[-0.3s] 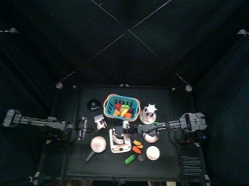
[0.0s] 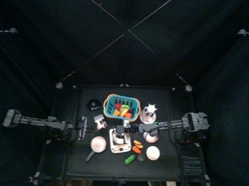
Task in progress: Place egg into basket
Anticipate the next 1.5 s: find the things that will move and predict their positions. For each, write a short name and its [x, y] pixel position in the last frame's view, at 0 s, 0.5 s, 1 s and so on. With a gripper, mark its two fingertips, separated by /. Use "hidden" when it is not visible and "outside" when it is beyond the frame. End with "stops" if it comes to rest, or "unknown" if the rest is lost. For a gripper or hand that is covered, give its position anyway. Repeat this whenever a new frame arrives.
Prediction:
white egg: hidden [116, 116] [119, 106] [112, 107]
robot's right gripper: [116, 137]/[116, 130] [115, 120]/[116, 113] [117, 109]/[119, 103] [116, 109]/[119, 102]

